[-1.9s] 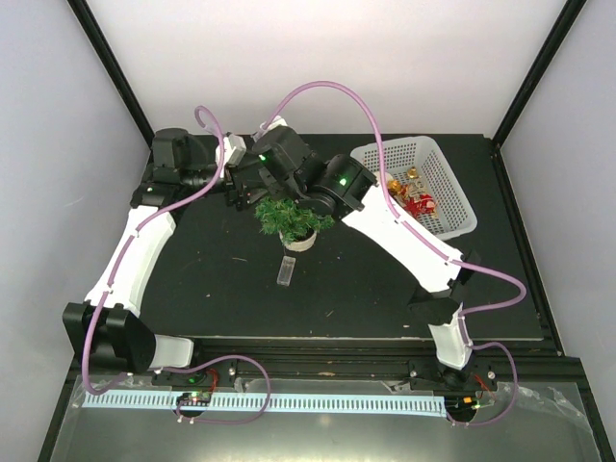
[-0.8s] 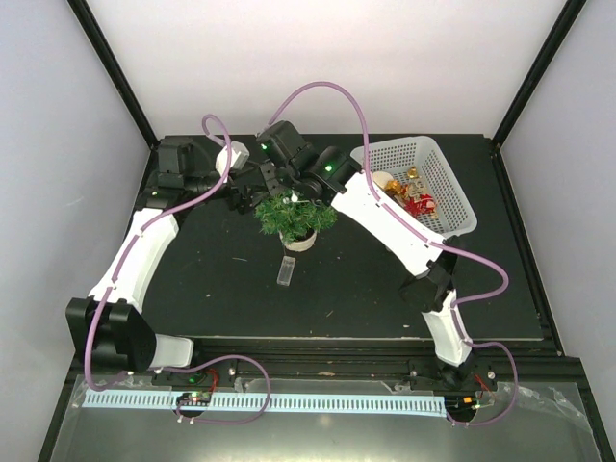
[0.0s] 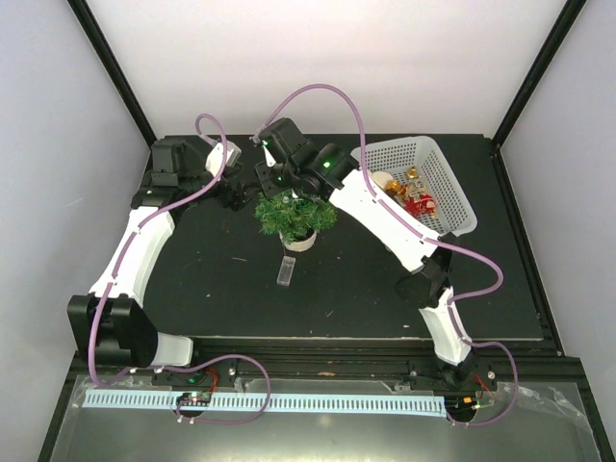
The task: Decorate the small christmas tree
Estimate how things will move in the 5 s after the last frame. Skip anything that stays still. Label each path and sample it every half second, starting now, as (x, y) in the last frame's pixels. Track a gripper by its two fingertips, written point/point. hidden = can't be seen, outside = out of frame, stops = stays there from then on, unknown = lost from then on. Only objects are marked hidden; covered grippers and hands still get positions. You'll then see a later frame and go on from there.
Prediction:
robot's left gripper: (242, 167)/(262, 186) (231, 168)/(252, 185) (236, 169)/(254, 184) (253, 149)/(262, 163) (272, 173)/(275, 179) (274, 189)/(276, 193) (273, 191)/(275, 195) (269, 187)/(276, 198) (262, 173)/(277, 194) (241, 154)/(263, 179) (206, 173)/(232, 201)
robot's right gripper: (259, 178)/(271, 173) (256, 181)/(281, 172) (270, 172)/(290, 166) (304, 180)/(308, 179) (311, 176)/(315, 176) (305, 175)/(310, 174) (306, 174)/(311, 174) (309, 174)/(324, 173) (320, 174)/(340, 172) (350, 178)/(370, 177) (394, 213)/(414, 216)

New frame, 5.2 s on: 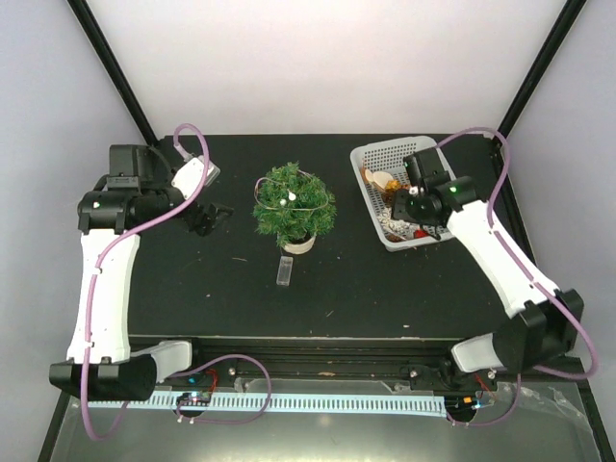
white plastic ornament basket: (413, 193) (413, 193) (417, 206) (421, 218) stops
gold gift box ornament: (393, 187) (393, 187) (398, 198) (405, 209) (406, 210) (405, 208) (405, 208) (403, 205) (404, 202) (385, 184) (332, 171)
red gift box ornament: (421, 234) (421, 234) (419, 250) (417, 265) stops
robot's left gripper: (206, 188)/(231, 212) (210, 196)/(234, 218) (215, 196)/(238, 217) (221, 199)/(242, 217) (221, 201)/(242, 219) (223, 202)/(244, 218) stops
robot's right gripper: (395, 208)/(416, 212) (419, 202)/(435, 208) (407, 235)/(424, 241) (397, 235)/(416, 240) (409, 205)/(426, 214) (402, 206)/(417, 216) (400, 209)/(410, 217) (402, 206)/(406, 209) (406, 205)/(406, 205) (392, 189)/(392, 189) (341, 177)/(341, 177)

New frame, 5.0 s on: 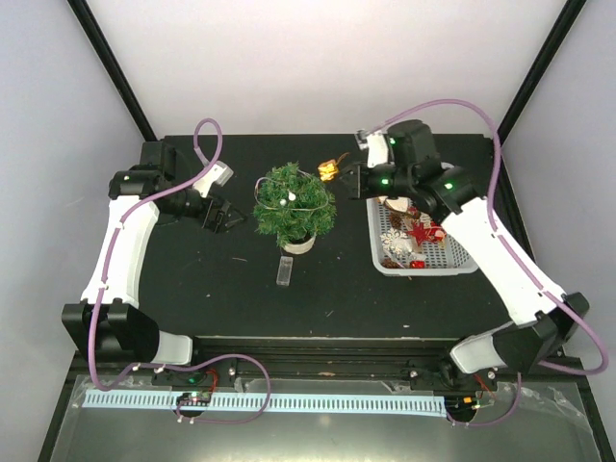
gold gift box ornament: (328, 170) (314, 189) (304, 201) stops
robot's right gripper: (336, 179)/(336, 179) (317, 200)/(317, 200) (310, 206)/(310, 206) (309, 207)/(310, 207) (308, 207)/(316, 206) (315, 197)/(323, 196) (404, 191)/(417, 195) (404, 213)/(417, 218) (400, 232)/(424, 239) (403, 250)/(427, 258) (407, 263)/(421, 267)

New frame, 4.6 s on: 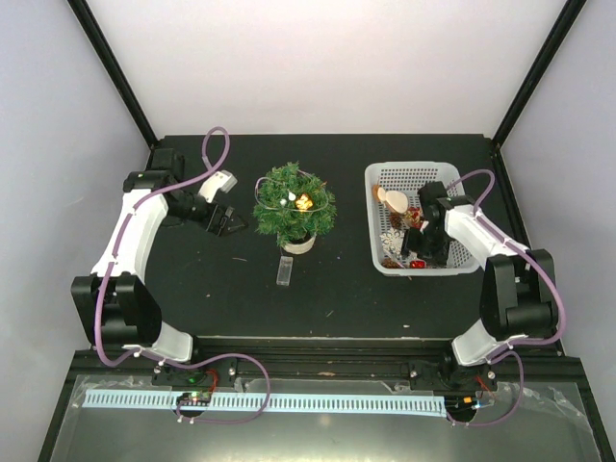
robot's right gripper: (404, 256)/(427, 264) (409, 263)/(419, 266) (415, 249)/(423, 252) (412, 221)/(418, 223) (401, 260)/(425, 265) (399, 265)/(418, 269) (410, 267)/(412, 267) (417, 241)/(417, 241) (405, 265)/(428, 269) (404, 274)/(418, 276) (411, 255)/(419, 257)

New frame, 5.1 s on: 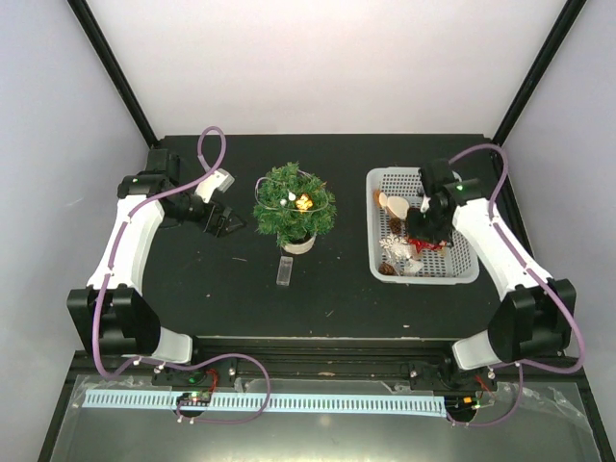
red gift box ornament: hidden hidden (311, 156) (306, 167) (300, 177) stops
robot's right gripper: (410, 235)/(418, 237) (356, 154)/(364, 156) (313, 155)/(321, 156) (304, 173)/(313, 173) (299, 179)/(308, 179) (296, 183)/(310, 183) (297, 182)/(313, 182) (304, 180)/(312, 179) (302, 182)/(309, 182) (299, 184)/(306, 183) (297, 184)/(309, 183)

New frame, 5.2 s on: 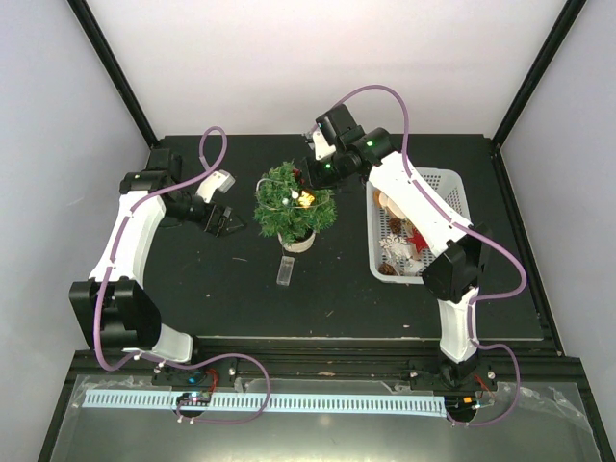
robot's right gripper: (297, 184)/(310, 183) (300, 182)/(318, 181) (301, 181)/(319, 180) (309, 171)/(321, 171) (301, 159)/(304, 160) (299, 169)/(301, 170) (299, 166)/(300, 166) (300, 166)/(303, 167) (305, 164)/(308, 165) (317, 162)/(320, 163) (317, 165)/(320, 166)

